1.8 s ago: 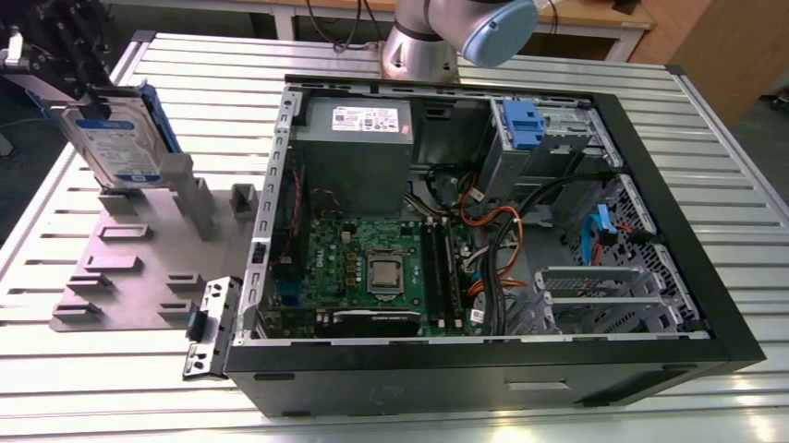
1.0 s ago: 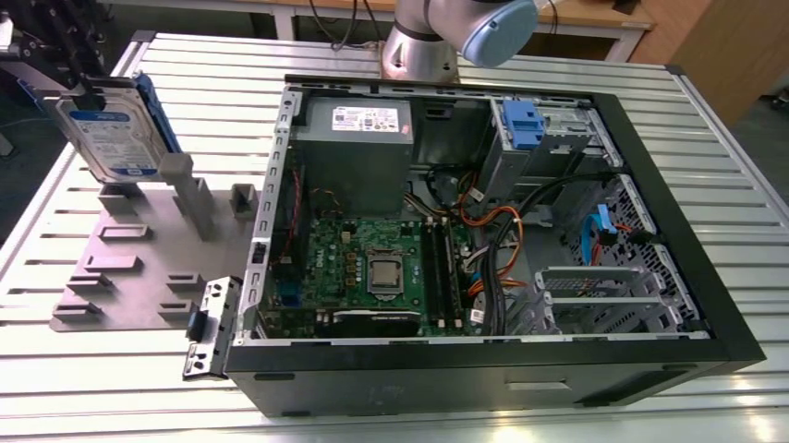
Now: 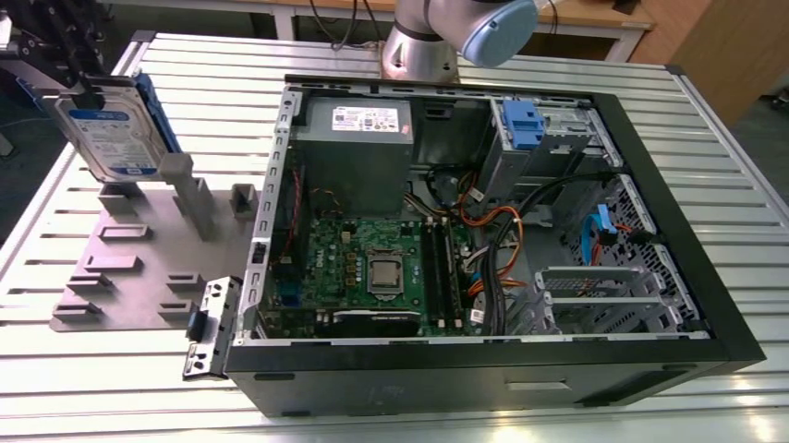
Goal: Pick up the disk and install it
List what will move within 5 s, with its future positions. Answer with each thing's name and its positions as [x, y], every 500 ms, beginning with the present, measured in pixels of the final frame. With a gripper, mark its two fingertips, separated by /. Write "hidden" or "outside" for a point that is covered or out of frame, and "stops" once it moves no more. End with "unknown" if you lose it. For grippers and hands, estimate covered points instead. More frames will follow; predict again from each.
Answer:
hard disk in blue caddy: [111, 129] [109, 126] [107, 124] [106, 122] [105, 120] [104, 118] [103, 118] [103, 117] [101, 115] [98, 110] [95, 104]
gripper: [108, 94]/[99, 109] [105, 89]/[96, 104] [104, 88]/[95, 103] [104, 87]/[95, 103] [103, 85]/[94, 101] [100, 80]/[91, 96] [100, 79]/[90, 94] [99, 79]/[90, 94] [99, 78]/[89, 93] [95, 72]/[85, 87] [91, 64]/[81, 80]

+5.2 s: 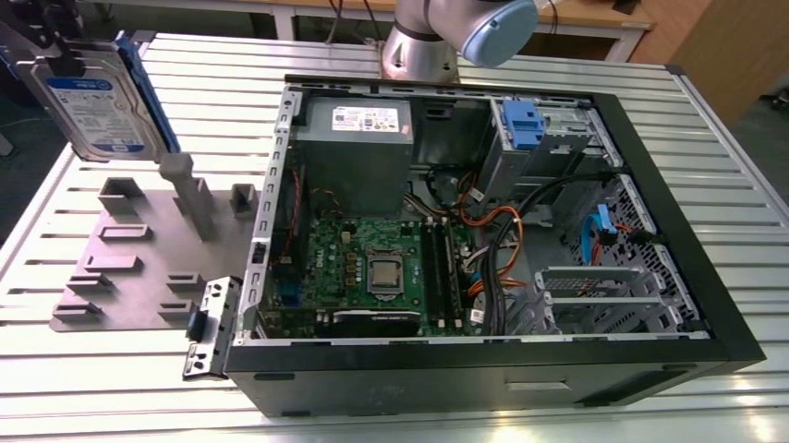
hard disk in blue caddy: [94, 102] [90, 96] [86, 88] [80, 79] [76, 72] [72, 66] [69, 60] [69, 59] [69, 59] [67, 56] [64, 52]
gripper: [89, 61]/[79, 77] [86, 55]/[75, 70] [80, 45]/[69, 61] [74, 35]/[63, 51] [69, 26]/[57, 41] [64, 17]/[52, 32] [61, 11]/[48, 27] [60, 11]/[48, 26] [60, 11]/[48, 26] [60, 10]/[47, 25] [56, 3]/[43, 18]

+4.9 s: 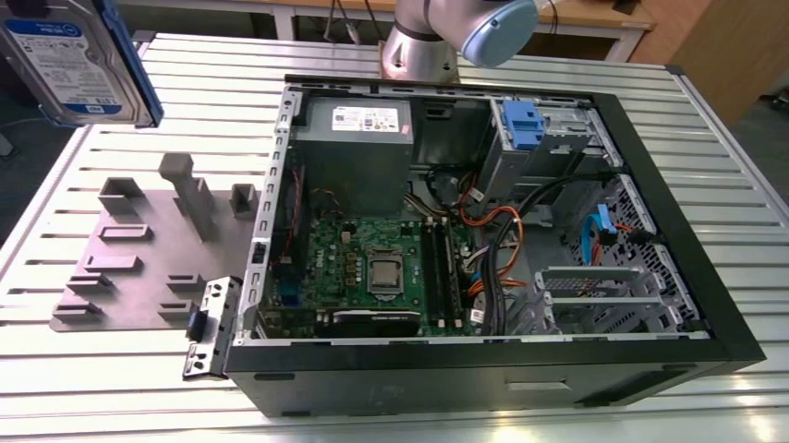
hard disk in blue caddy: [64, 53] [61, 48] [59, 43] [57, 39] [59, 39] [60, 39] [66, 40] [73, 40] [81, 41] [91, 42] [102, 43]
gripper: [57, 5]/[44, 20] outside/[39, 12] outside/[34, 3] outside/[33, 2] outside/[33, 2] outside/[37, 2] outside/[44, 3] outside/[52, 3] outside/[61, 4] outside/[72, 4] outside/[83, 5]

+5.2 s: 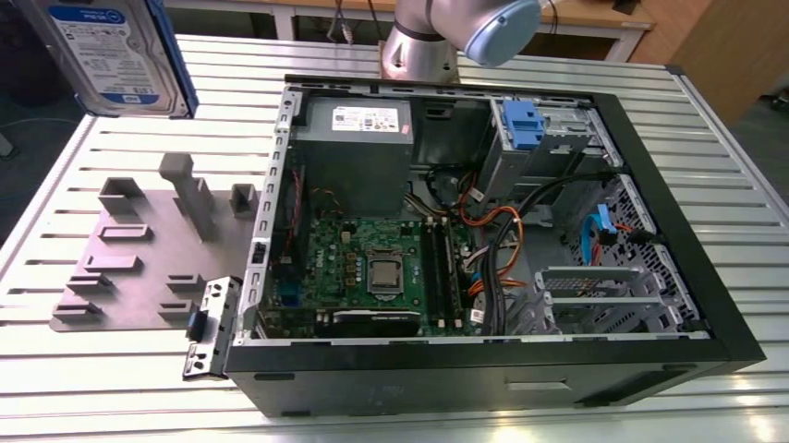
hard disk in blue caddy: [106, 43] [110, 41] [113, 40] [117, 38] [123, 37] [128, 37] [133, 36] [143, 36] [156, 37] [170, 39] [185, 40]
gripper: outside/[88, 5] outside/[100, 6] outside/[103, 6] outside outside outside outside outside outside outside/[159, 0] outside/[174, 1]

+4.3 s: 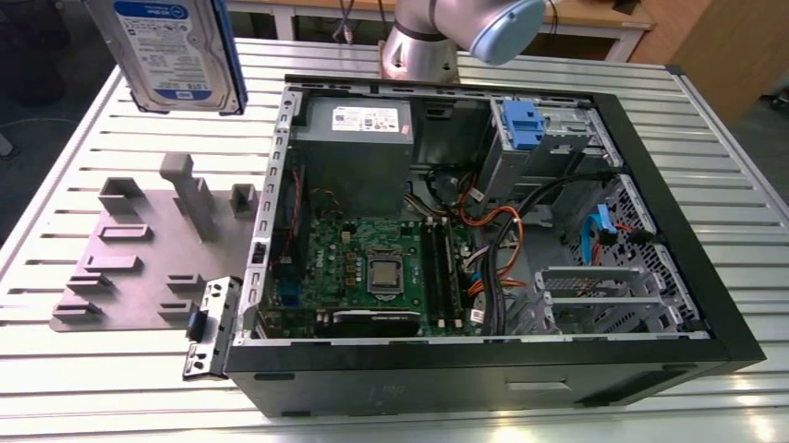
hard disk in blue caddy: [164, 38] [179, 39] [194, 40] [208, 41] [223, 43] [238, 44] [251, 45] [266, 46] [285, 47] [303, 48] [322, 49]
gripper: outside/[153, 0] outside/[168, 1] outside/[183, 2] outside/[200, 3] outside/[217, 4] outside/[234, 6] outside/[248, 7] outside/[264, 8] outside/[282, 10] outside/[301, 11] outside/[321, 13]

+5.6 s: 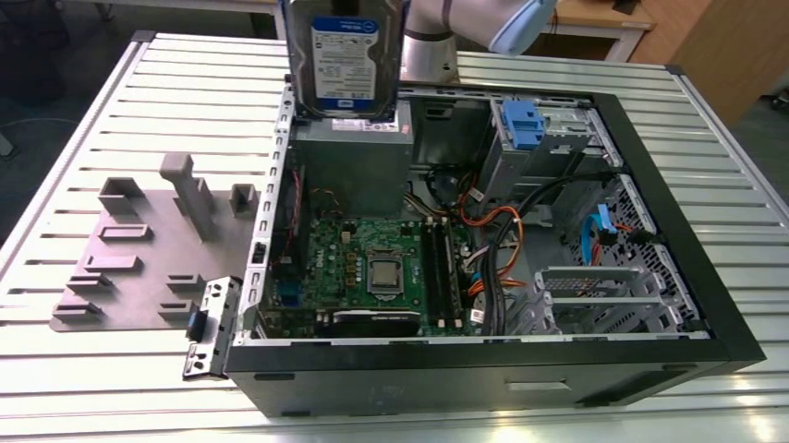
hard disk in blue caddy: [344, 50] [368, 53] [392, 55] [407, 56] [420, 57] [432, 59] [445, 60] [455, 61] [463, 62] [470, 62] [473, 63]
gripper: [351, 1]/[350, 15] [375, 2]/[376, 17] [396, 4]/[398, 19] [411, 6]/[413, 20] [424, 7]/[427, 22] [435, 9]/[438, 23] [451, 10]/[454, 25] [467, 12]/[471, 26] [479, 13]/[484, 27] stops

